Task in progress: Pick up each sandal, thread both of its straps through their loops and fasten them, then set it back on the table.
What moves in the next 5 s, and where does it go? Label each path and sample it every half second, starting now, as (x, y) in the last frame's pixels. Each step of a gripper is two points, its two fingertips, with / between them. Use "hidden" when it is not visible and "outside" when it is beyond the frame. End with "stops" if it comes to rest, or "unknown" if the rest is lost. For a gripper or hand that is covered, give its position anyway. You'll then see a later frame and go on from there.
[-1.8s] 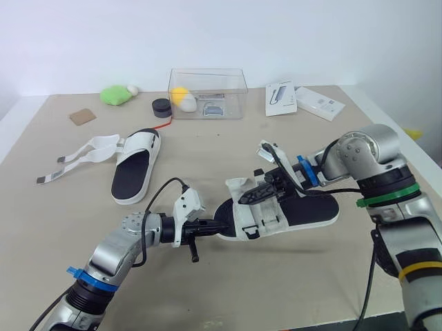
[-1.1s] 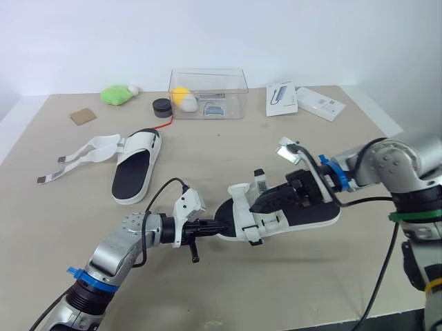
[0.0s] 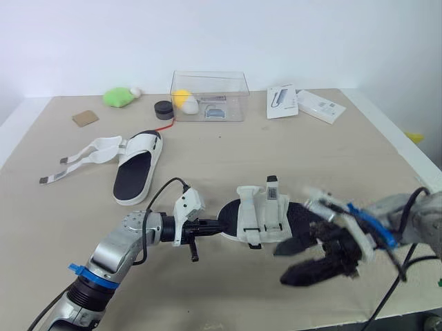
black and white sandal: (276, 215) (276, 215) (275, 214) (273, 213) (274, 213) (275, 213) (273, 214) (272, 214) (268, 213) (265, 212) (262, 212)
black and white sandal: (134, 165) (134, 165) (134, 165) (134, 165) (134, 165) (134, 165) (134, 166) (134, 166) (131, 167) (127, 169) (123, 170)
red bent straw: (165, 127) (165, 127) (165, 127) (165, 127) (165, 127) (165, 127) (165, 128) (164, 129) (161, 131) (157, 131) (153, 132)
left gripper: (229, 226)/(227, 230) (230, 227)/(227, 230) (231, 228)/(228, 231) (231, 228)/(228, 231) (231, 229)/(228, 231) (231, 229)/(228, 232) (229, 231)/(227, 234) (228, 235)/(226, 238) (223, 230)/(222, 232) (210, 201)/(209, 204) (227, 220)/(224, 224)
right gripper: (274, 253)/(280, 281) (271, 244)/(268, 268) (255, 242)/(255, 265) (251, 248)/(251, 258) (257, 268)/(258, 274) (264, 276)/(264, 286) (273, 249)/(281, 276) (266, 241)/(279, 265) (256, 246)/(267, 261) (253, 246)/(264, 261) (249, 249)/(258, 262)

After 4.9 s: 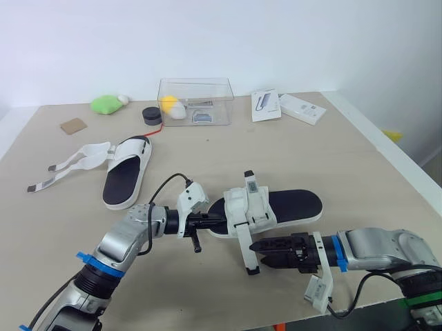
black and white sandal: (262, 212) (262, 213) (262, 213) (265, 212) (267, 213) (267, 212) (267, 209) (267, 209) (268, 209) stops
left gripper: (227, 219)/(224, 223) (227, 221)/(224, 225) (227, 222)/(224, 225) (228, 221)/(225, 225) (229, 221)/(226, 225) (230, 221)/(226, 224) (232, 221)/(228, 224) (228, 205)/(230, 215) (223, 186)/(232, 204) (219, 167)/(234, 193) (218, 170)/(235, 198)
right gripper: (249, 247)/(260, 261) (247, 258)/(253, 265) (238, 251)/(243, 255) (227, 214)/(231, 214) (229, 186)/(231, 183) (232, 185)/(235, 181) (237, 185)/(242, 173) (246, 185)/(252, 178) (256, 184)/(263, 187) (265, 184)/(273, 196) (271, 191)/(276, 197)

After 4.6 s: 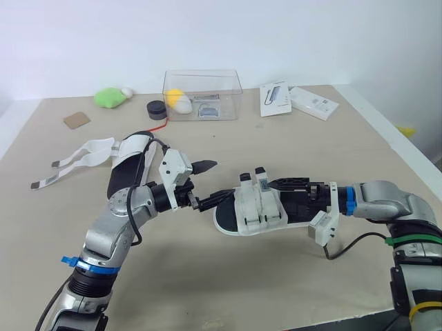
black and white sandal: (269, 209) (272, 208) (329, 176) (356, 172) (356, 178) (354, 178) (362, 179) stops
black and white sandal: (127, 166) (128, 166) (130, 166) (131, 165) (129, 166) (127, 166) (135, 163) (134, 163) (151, 160) (166, 179) (175, 210)
left gripper: (218, 163)/(235, 190) (218, 172)/(235, 199) (226, 162)/(243, 188) (229, 159)/(246, 184) (201, 153)/(223, 175) (153, 143)/(184, 160) (122, 146)/(142, 174) (140, 147)/(147, 157) (158, 142)/(159, 149) (175, 164)/(171, 168) (185, 204)/(181, 206)
right gripper: (267, 184)/(276, 198) (271, 193)/(276, 197) (325, 165)/(328, 170) (351, 154)/(348, 164) (328, 155)/(329, 155) (283, 155)/(298, 134) (238, 160)/(246, 134) (236, 159)/(244, 131) (242, 164)/(248, 136) (257, 174)/(258, 145) (273, 191)/(269, 159)

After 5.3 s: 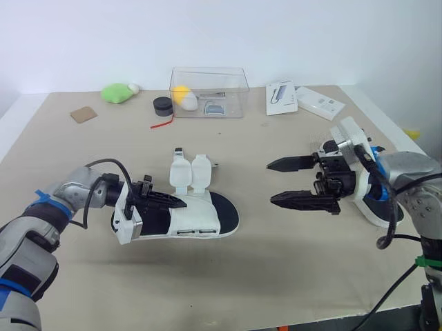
left gripper: (187, 205)/(183, 207) (179, 201)/(176, 212) (164, 177)/(162, 213) (143, 151)/(162, 181) (143, 153)/(162, 173) (161, 156)/(177, 154) (174, 154)/(181, 145) (176, 148)/(179, 144) (175, 158)/(178, 155) (180, 197)/(184, 193) (155, 184)/(164, 197)
right gripper: (270, 199)/(267, 166) (260, 202)/(257, 176) (241, 201)/(243, 192) (221, 205)/(224, 208) (211, 216)/(215, 220) (209, 211)/(213, 216) (210, 212)/(214, 217) (210, 213)/(214, 217) stops

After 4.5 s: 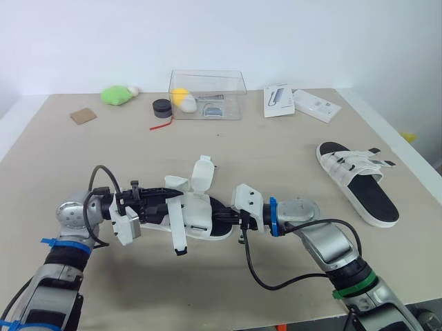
black and white sandal: (357, 180) (355, 180) (352, 180) (351, 179) (349, 179) (345, 178) stops
black and white sandal: (174, 212) (173, 213) (171, 214) (168, 214) (167, 214) (163, 213) stops
red bent straw: (162, 126) (161, 126) (158, 126) (156, 127) (155, 127) (151, 128) stops
left gripper: (180, 197)/(184, 193) (155, 184)/(164, 197) (147, 199)/(156, 224) (162, 243)/(165, 259) (171, 232)/(173, 235) (174, 195)/(177, 197) (168, 204)/(171, 205) (167, 208)/(170, 210) (169, 204)/(172, 205) (168, 207)/(171, 209) (165, 216)/(167, 219)
right gripper: (211, 215)/(215, 219) (210, 216)/(214, 220) (207, 216)/(212, 221) (205, 217)/(209, 221) (203, 217)/(207, 221) (200, 218)/(204, 222) stops

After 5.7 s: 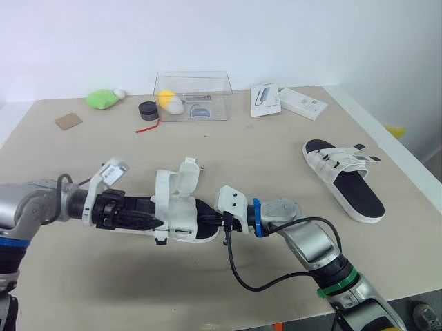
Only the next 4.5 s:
left gripper: (160, 221)/(164, 223) (155, 218)/(158, 224) (149, 215)/(153, 224) (147, 217)/(150, 228) (155, 236)/(158, 243) (163, 254)/(166, 258) (158, 274)/(161, 282) (144, 254)/(148, 289) (137, 268)/(140, 239) (163, 287)/(170, 263)

